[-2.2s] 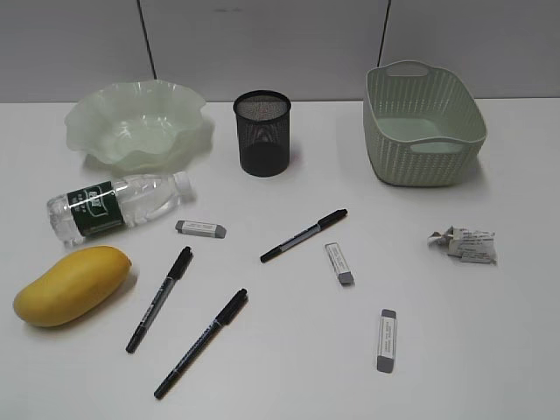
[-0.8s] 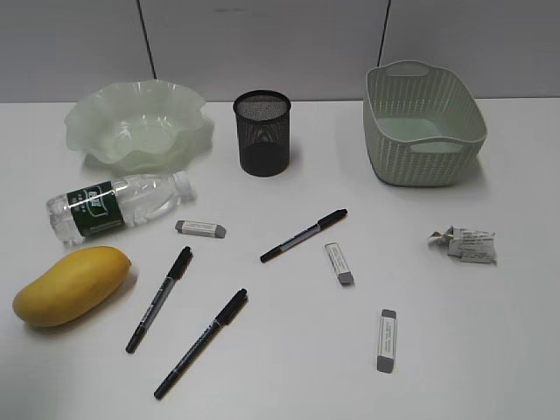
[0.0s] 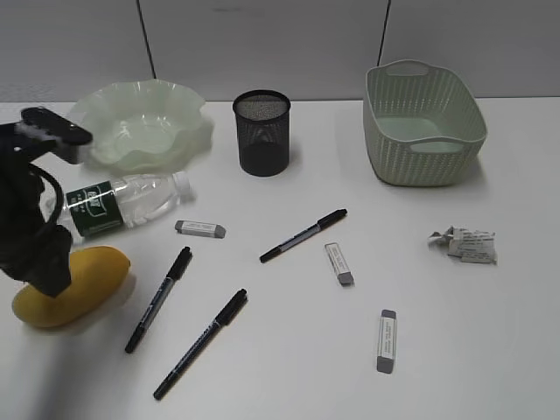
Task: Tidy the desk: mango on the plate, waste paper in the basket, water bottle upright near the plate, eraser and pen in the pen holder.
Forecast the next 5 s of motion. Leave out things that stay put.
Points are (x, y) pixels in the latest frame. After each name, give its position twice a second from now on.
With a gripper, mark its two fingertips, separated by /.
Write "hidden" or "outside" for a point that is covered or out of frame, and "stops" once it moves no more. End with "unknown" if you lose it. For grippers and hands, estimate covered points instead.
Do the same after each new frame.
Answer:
yellow mango: (73, 286) (73, 286) (73, 286) (73, 286) (67, 263) (66, 205) (100, 81) (128, 73) (134, 95) (140, 117) (141, 122)
robot's left gripper: (11, 255)/(49, 285) (62, 248)/(92, 277) (69, 260)/(98, 288) (67, 266)/(96, 292) (53, 272)/(83, 298) (50, 175)/(93, 191) (80, 64)/(124, 69) (102, 64)/(141, 67) (115, 95)/(151, 96) (113, 99)/(154, 99) (67, 92)/(113, 92)

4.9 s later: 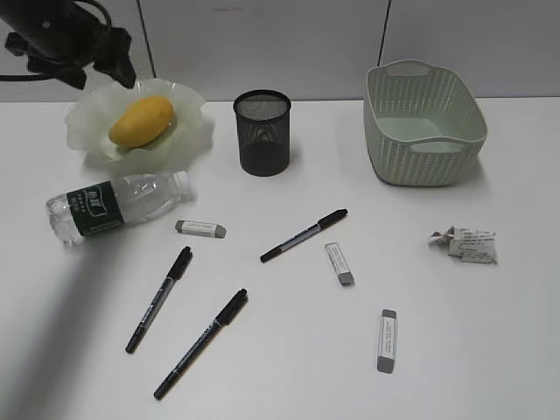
robot's left gripper: (88, 79)/(131, 79) (11, 82)/(60, 84) outside outside stops
robot's right gripper: outside outside outside outside outside outside outside outside outside outside (542, 195)/outside

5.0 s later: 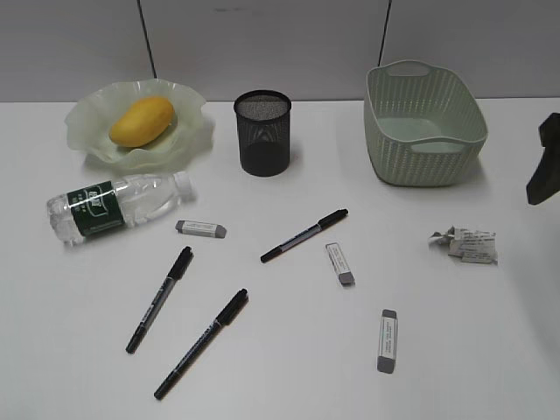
crumpled waste paper: (466, 245) (466, 245) (466, 245) (466, 245) (472, 243) (481, 241) (489, 239) (477, 131) (463, 76) (443, 126) (436, 150)
robot's right gripper: (542, 195)/outside (467, 214)/(520, 220) (455, 215)/(500, 211) (466, 227)/(495, 207) (465, 242)/(488, 220) (462, 249)/(479, 232) (475, 241)/(477, 240) (471, 150)/(474, 149) (454, 48)/(456, 48) (428, 62)/(471, 63) (460, 68)/(502, 67)

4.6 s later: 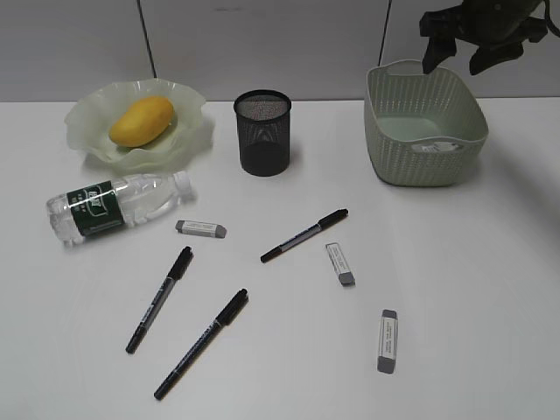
robot's left gripper: outside outside outside outside outside outside outside outside outside outside (51, 165)/(62, 195)
robot's right gripper: (429, 67)/(472, 68) (471, 46)/(514, 45) (552, 72)/outside outside outside stops

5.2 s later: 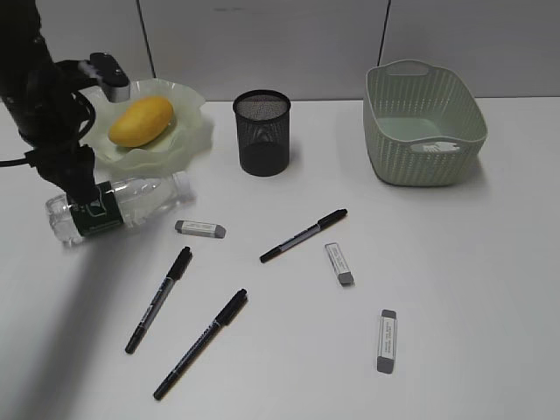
clear water bottle with green label: (117, 206) (117, 206) (121, 202) (115, 210) (107, 211) (84, 187) (67, 172) (48, 140) (65, 150) (94, 173) (92, 175)
robot's left gripper: (73, 168)/(84, 197) (93, 176)/(103, 204) (118, 195)/(126, 220) (119, 203)/(131, 222) (103, 212)/(121, 227) (72, 191)/(109, 196) (67, 182)/(108, 176) (42, 143)/(84, 146) (48, 150)/(88, 153) (85, 168)/(121, 171) (82, 169)/(123, 173)

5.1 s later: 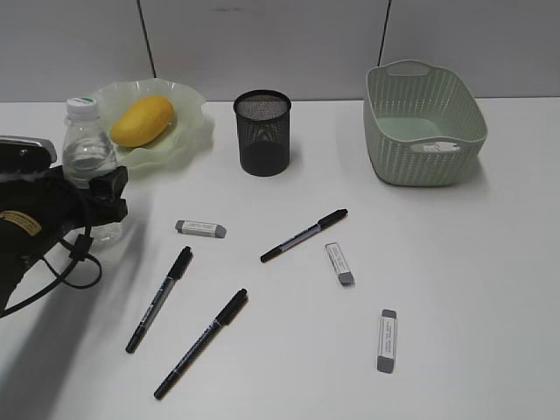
clear water bottle with green label: (92, 176) (83, 187) stops
robot's left gripper: (81, 170)/(122, 174) (71, 176)/(117, 180) (48, 159)/(97, 164) (18, 134)/(70, 142) outside/(18, 168) outside outside stops

